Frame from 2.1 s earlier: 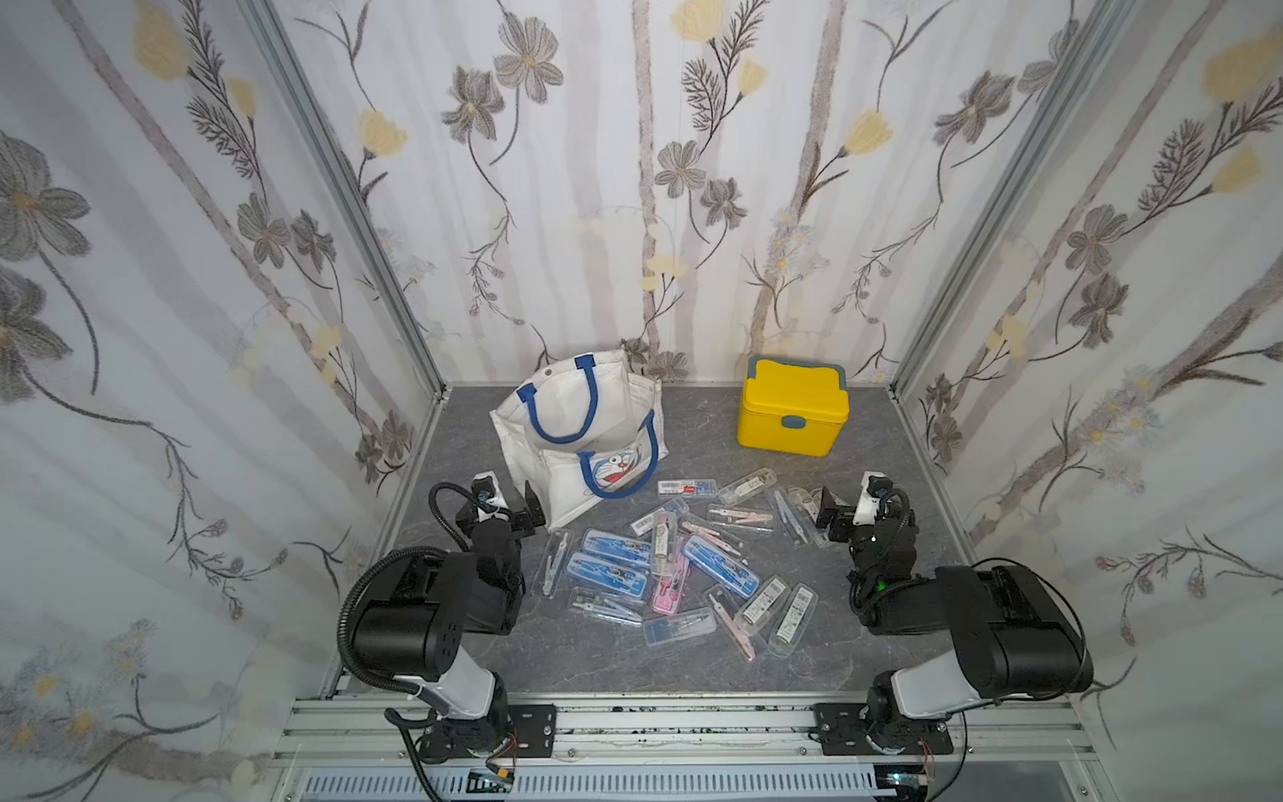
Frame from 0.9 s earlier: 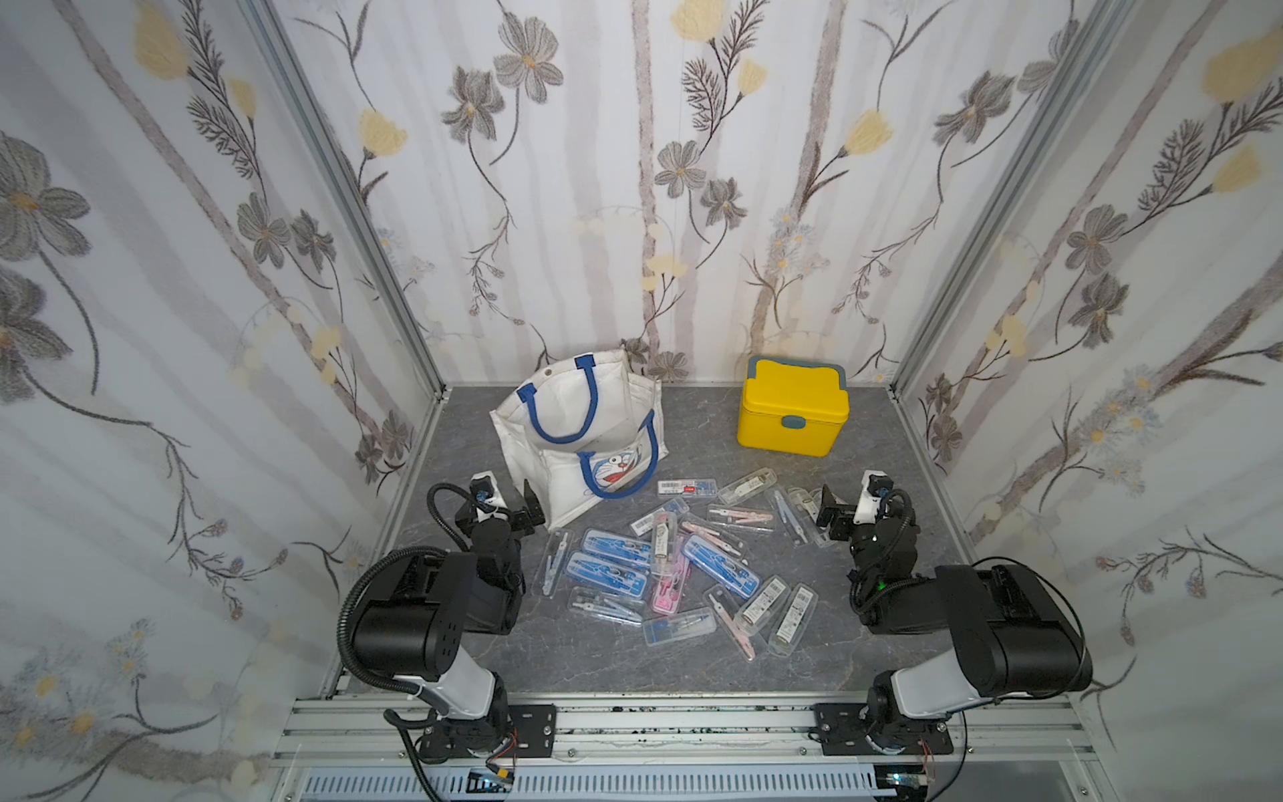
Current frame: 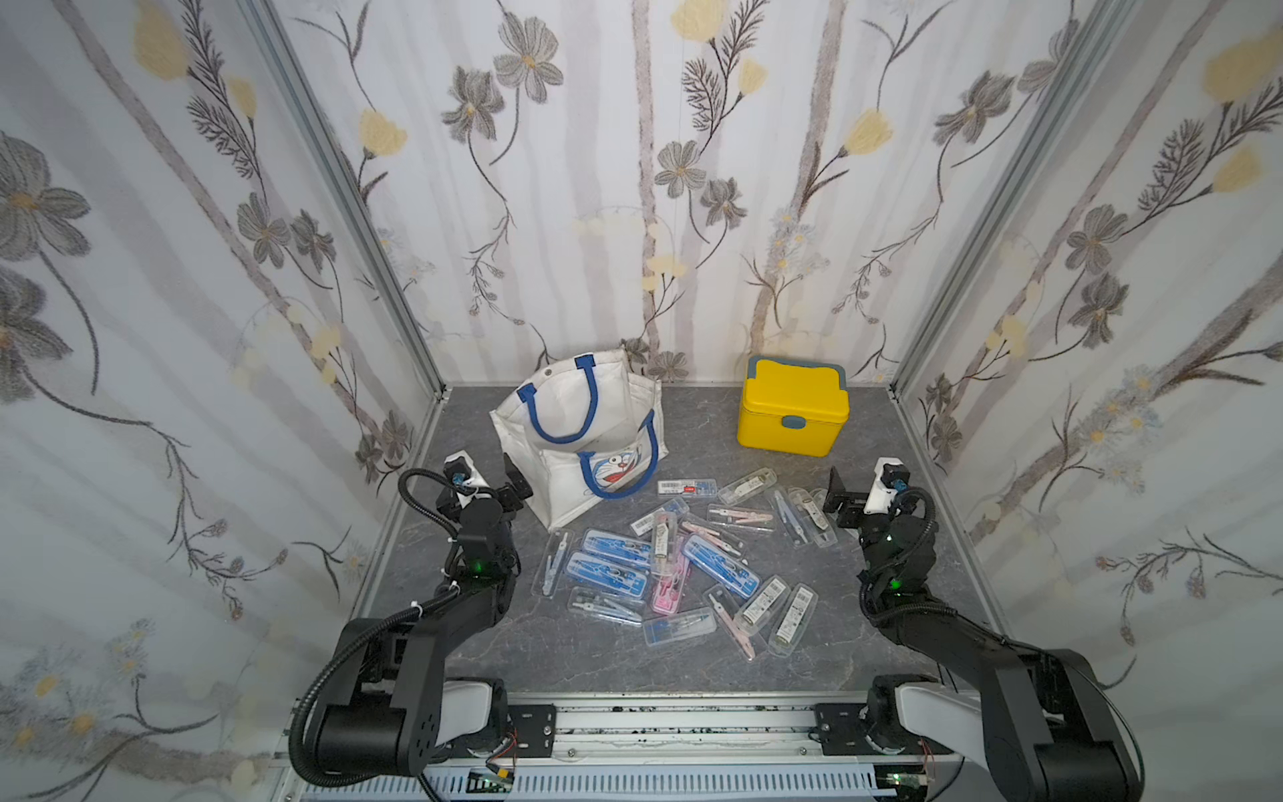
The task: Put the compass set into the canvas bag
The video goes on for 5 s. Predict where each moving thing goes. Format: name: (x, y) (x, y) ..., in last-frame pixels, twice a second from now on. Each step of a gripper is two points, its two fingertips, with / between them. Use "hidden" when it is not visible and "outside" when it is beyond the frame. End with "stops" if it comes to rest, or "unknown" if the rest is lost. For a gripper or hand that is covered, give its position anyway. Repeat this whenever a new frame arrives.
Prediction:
left gripper: (465, 461)/(507, 457) (495, 489)/(535, 485) (540, 537)/(580, 540) (545, 562)/(583, 566) (543, 565)/(579, 569) (543, 564)/(575, 568) (541, 565)/(573, 569) (542, 563)/(569, 567) stops
right gripper: (832, 471)/(874, 471) (814, 447)/(854, 445) (745, 476)/(779, 470) (731, 478)/(765, 472) (727, 480)/(761, 474) (725, 482)/(759, 476) stops

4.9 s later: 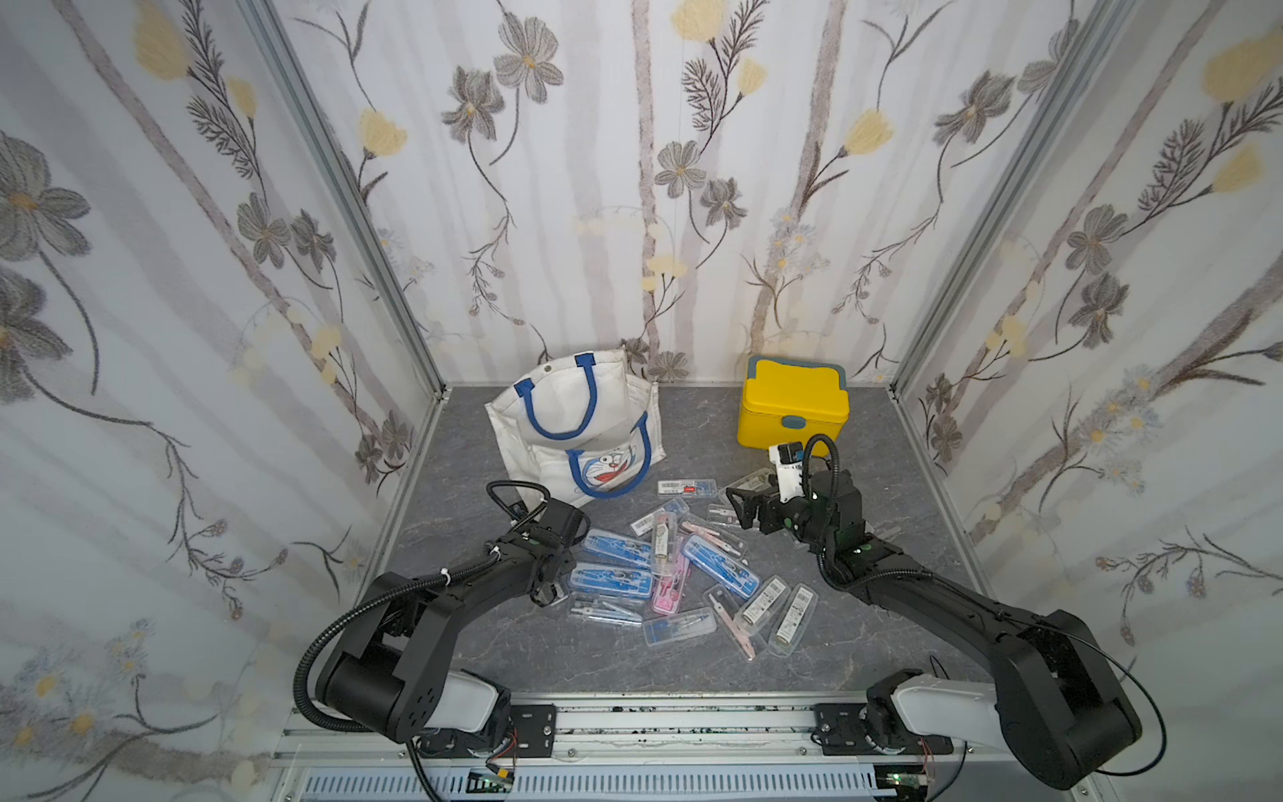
clear case with grey-blue compass: (555, 571) (553, 560) (556, 503) (579, 426) (593, 375) hidden hidden hidden hidden hidden hidden
left gripper: (549, 559)/(565, 561) (547, 548)/(563, 550) (550, 490)/(566, 492) (571, 416)/(587, 418) (587, 376)/(603, 378) (593, 402)/(609, 404) (600, 424)/(617, 426) (618, 418)/(641, 422) (637, 412)/(666, 417) (674, 461)/(706, 467) (695, 528)/(729, 534)
right gripper: (726, 491)/(760, 485) (726, 489)/(760, 483) (726, 490)/(760, 484) (727, 492)/(761, 486) (728, 494)/(762, 488) (730, 496)/(764, 490) (733, 497)/(767, 491) (739, 494)/(774, 489) (745, 491)/(781, 486) (758, 489)/(795, 485) (768, 493)/(804, 491)

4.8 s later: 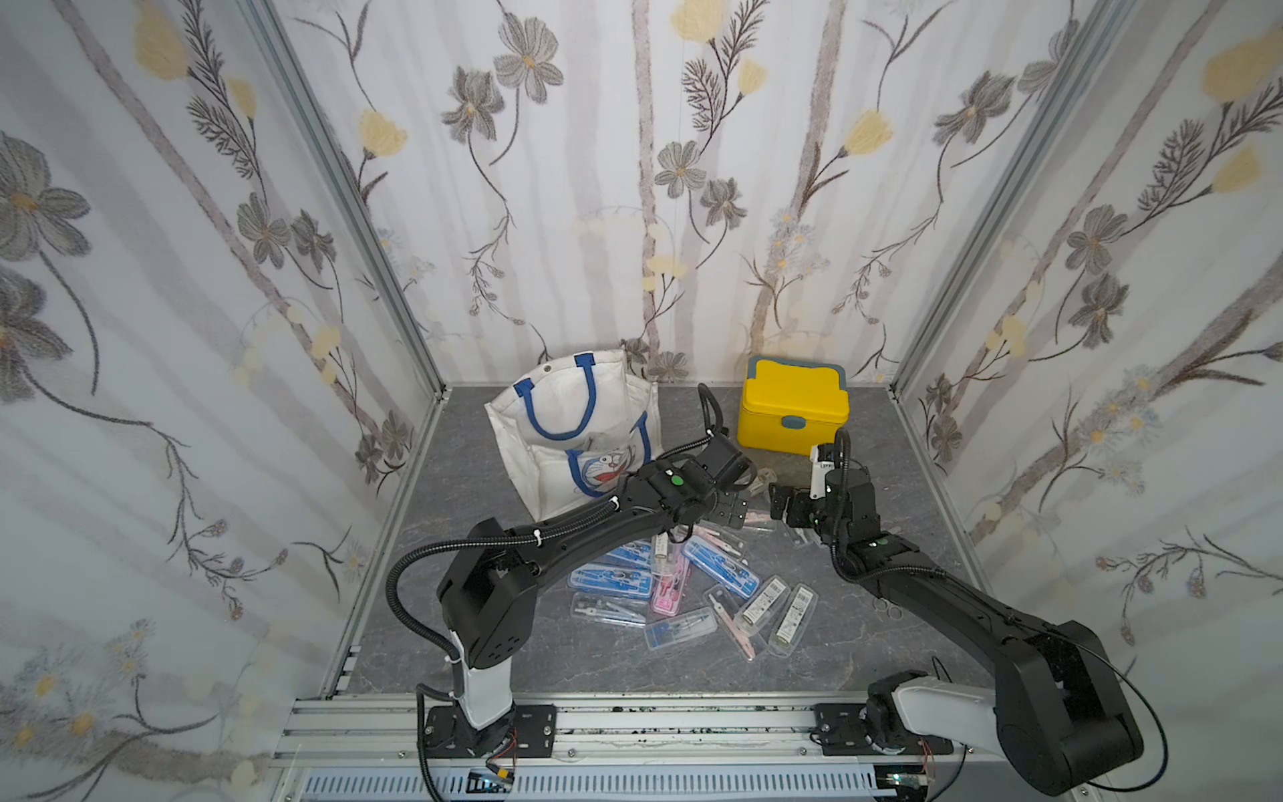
clear compass case with white label: (664, 543) (664, 543) (664, 543) (664, 543) (664, 543) (664, 543) (665, 540) (680, 489) hidden hidden hidden
left gripper: (706, 519)/(740, 525) (674, 545)/(708, 551) (656, 553)/(690, 559) (652, 550)/(682, 556) (655, 549)/(678, 555) (660, 549)/(676, 553) (662, 546)/(678, 550) (680, 489)/(696, 493) (644, 413)/(661, 418) (616, 408)/(632, 412) (595, 429)/(611, 433)

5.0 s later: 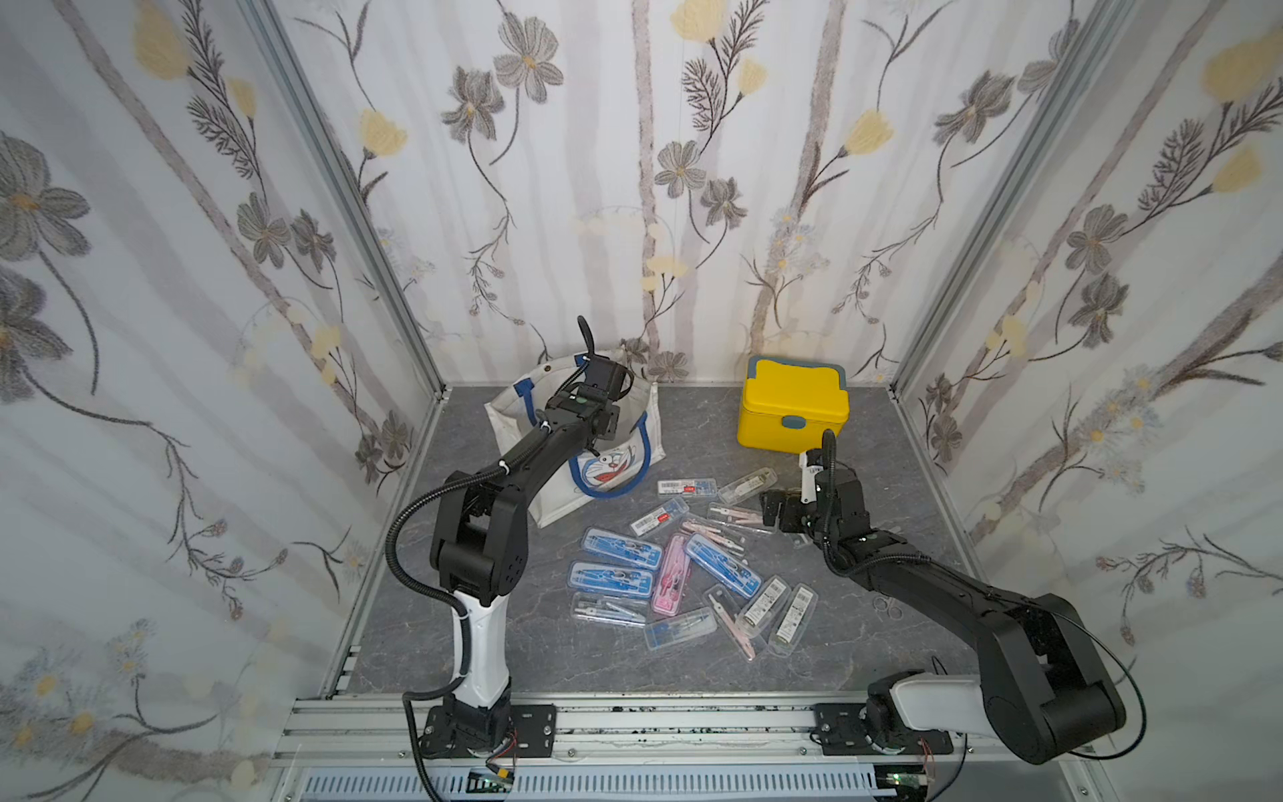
blue compass case: (724, 565) (724, 565) (724, 565) (724, 565) (723, 566) (723, 567) (722, 567) (728, 554) (736, 525) (746, 487) (749, 474)
left gripper: (595, 429)/(611, 433) (591, 442)/(613, 446) (589, 433)/(617, 437) (593, 414)/(624, 416) (605, 407)/(639, 405) (623, 423)/(658, 421) (641, 439)/(678, 437) (652, 434)/(685, 433) (678, 435)/(705, 432) (719, 447)/(739, 436) (731, 454)/(750, 442)
right gripper: (762, 495)/(798, 493) (762, 492)/(798, 490) (753, 501)/(788, 497) (735, 522)/(767, 513) (716, 547)/(744, 533) (711, 560)/(736, 546) (706, 573)/(728, 559) (716, 560)/(735, 547) (726, 534)/(744, 523) (734, 500)/(753, 492) (736, 490)/(756, 482)

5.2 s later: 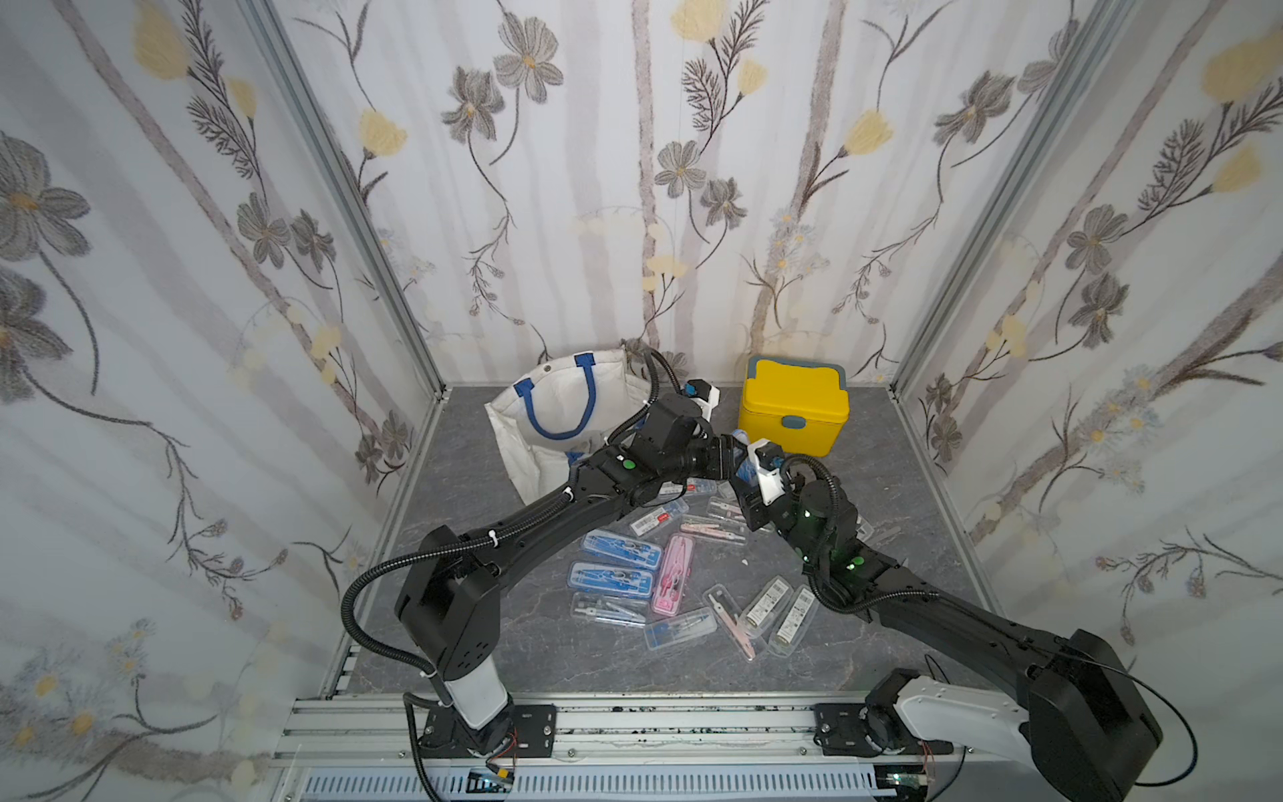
blue compass case: (748, 471) (744, 469) (740, 466) (724, 415) (654, 377) hidden hidden hidden hidden hidden hidden
left gripper: (732, 455)/(750, 443) (732, 453)/(746, 445) (728, 450)/(742, 442) (715, 399)/(727, 390) (648, 360)/(663, 356) (621, 391)/(638, 391) (610, 428)/(628, 430) (605, 424)/(631, 427) (609, 425)/(641, 428) (650, 443)/(681, 443) (690, 462)/(720, 458)
right gripper: (736, 487)/(756, 479) (734, 485)/(754, 477) (724, 487)/(757, 474) (731, 484)/(767, 475) (740, 490)/(776, 483) (741, 494)/(777, 488) (740, 496)/(776, 491) (742, 492)/(778, 488) (746, 491)/(782, 487) (757, 499)/(792, 496) (767, 507)/(802, 506)

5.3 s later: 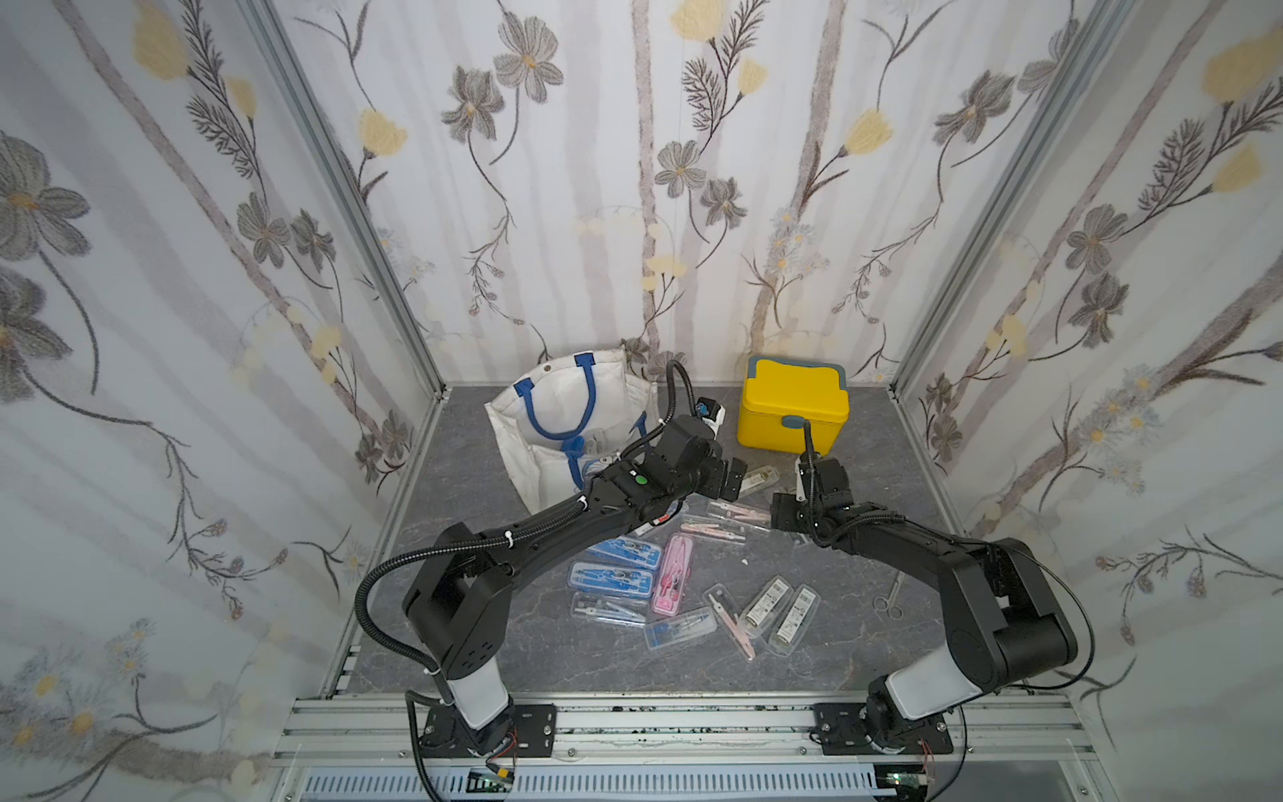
slim transparent compass case: (790, 517) (790, 517) (790, 517) (790, 515) (784, 498) (753, 470) (740, 462) (740, 460) (735, 442) hidden hidden
left gripper: (714, 473)/(744, 467) (711, 473)/(739, 467) (710, 474)/(738, 468) (709, 474)/(737, 468) (709, 469)/(737, 462) (722, 462)/(745, 451) (732, 459)/(749, 447) (734, 456)/(749, 447) (729, 437)/(742, 428) (680, 405)/(693, 398) (603, 371)/(619, 369)
right gripper: (774, 511)/(808, 511) (775, 516)/(806, 516) (778, 520)/(802, 520) (782, 521)/(798, 521) (776, 505)/(793, 505) (747, 483)/(764, 479) (735, 479)/(753, 472) (731, 479)/(759, 470) (731, 480)/(764, 472) (742, 482)/(777, 475) (760, 483)/(796, 479)

